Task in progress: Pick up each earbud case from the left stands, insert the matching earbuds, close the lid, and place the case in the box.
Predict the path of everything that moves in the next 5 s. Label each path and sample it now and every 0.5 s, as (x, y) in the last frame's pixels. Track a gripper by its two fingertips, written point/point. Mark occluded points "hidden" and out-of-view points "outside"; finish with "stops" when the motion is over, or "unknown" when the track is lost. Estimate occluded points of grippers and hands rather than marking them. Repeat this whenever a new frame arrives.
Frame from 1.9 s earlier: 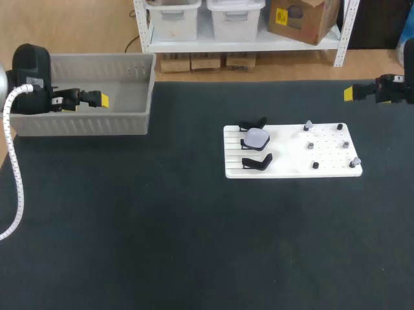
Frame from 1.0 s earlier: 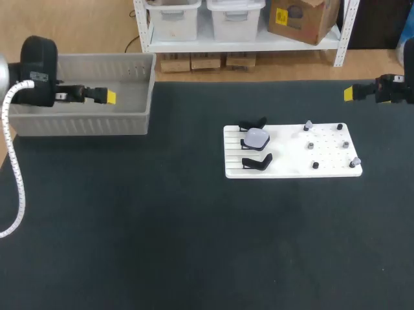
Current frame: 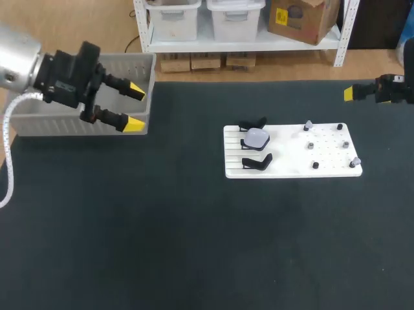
robot's left gripper: (142, 98)/(142, 125) (149, 96)/(142, 124) (170, 109)/(164, 139) (195, 120)/(191, 150) (216, 127)/(212, 155) (227, 127)/(224, 151) (235, 127)/(232, 152) (245, 130)/(242, 151) (250, 132)/(247, 149) (254, 134)/(251, 147) (256, 136)/(254, 149)

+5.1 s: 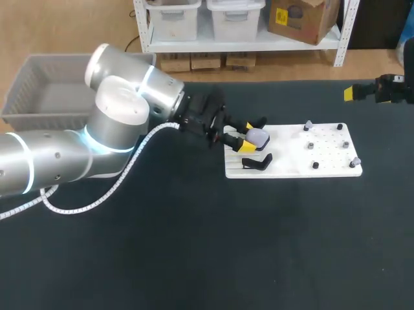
lavender earbud case: (257, 138) (256, 134) (254, 119) stops
robot's left gripper: (257, 137)/(254, 148) (257, 135)/(256, 142) (257, 120)/(255, 127) (260, 121)/(259, 130) stops
robot's right gripper: (347, 97)/(376, 99) (347, 97)/(376, 99) (346, 97)/(376, 99) (347, 97)/(376, 99) (347, 97)/(376, 99) (338, 102)/(367, 100) (304, 127)/(332, 120) (272, 136)/(302, 130) (257, 134)/(286, 129) (255, 128)/(283, 126) (258, 112)/(287, 109)

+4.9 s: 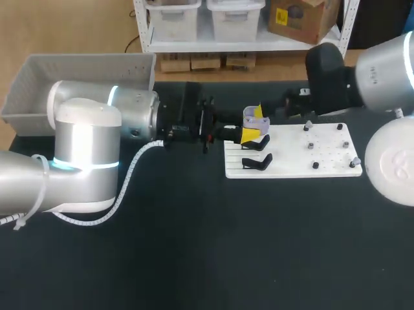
lavender earbud: (356, 161) (356, 161) (356, 161) (356, 161) (356, 161) (356, 161) (356, 161) (356, 161) (356, 161) (356, 161) (354, 153)
robot's right gripper: (257, 115)/(286, 113) (288, 124)/(318, 114) (332, 143)/(366, 130) (335, 153)/(371, 140) (334, 154)/(371, 141) (337, 166)/(373, 152) (347, 167)/(366, 159) (349, 167)/(365, 160) (350, 166)/(363, 161) (353, 165)/(360, 162) (352, 156)/(359, 154)

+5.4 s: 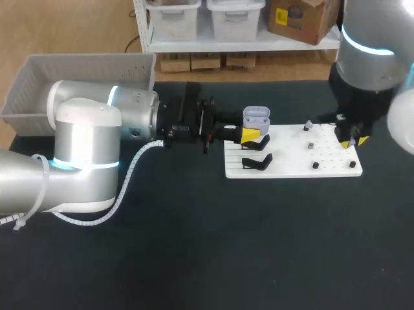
lavender earbud: (352, 141) (349, 141) (352, 123) (343, 118) (334, 113) (319, 115) (299, 118) (282, 110) (277, 110) (261, 113) (261, 114)
robot's right gripper: (347, 145)/(356, 143) (345, 143)/(353, 141) (348, 126)/(356, 124) (341, 112)/(350, 113) (330, 113)/(340, 113) (321, 115)/(331, 117) (296, 119)/(305, 122) (280, 111)/(289, 114) (278, 111)/(287, 114) (260, 113)/(268, 116) (256, 111)/(264, 114)

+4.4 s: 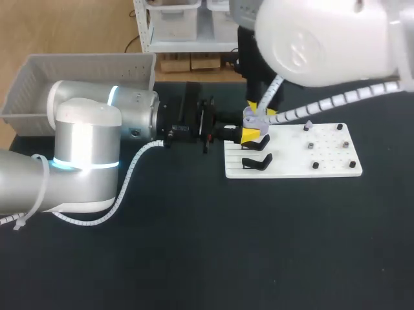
robot's right gripper: (262, 114)/(270, 117) (256, 110)/(264, 113) (257, 115)/(264, 118) (259, 116)/(267, 119) (261, 117)/(268, 120) (248, 106)/(280, 120) (294, 97)/(334, 114) (319, 87)/(349, 106) (310, 95)/(343, 115) (308, 93)/(342, 113) (298, 102)/(335, 117)

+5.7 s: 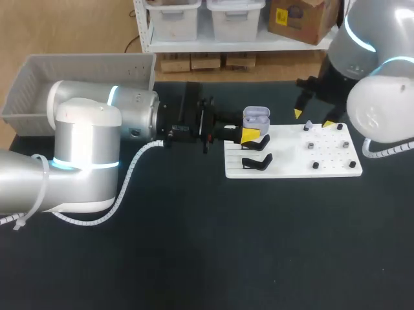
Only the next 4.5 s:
lavender earbud: (309, 125) (309, 125) (309, 125) (309, 125) (309, 125) (313, 115) (321, 99) (330, 83) (313, 81) (299, 82)
robot's right gripper: (300, 117)/(323, 125) (302, 120)/(317, 125) (301, 125)/(316, 128) (303, 125)/(314, 128) (306, 126)/(312, 127) (309, 115)/(316, 116) (323, 96)/(331, 95) (327, 82)/(334, 81) (310, 78)/(317, 77) (277, 92)/(284, 89)

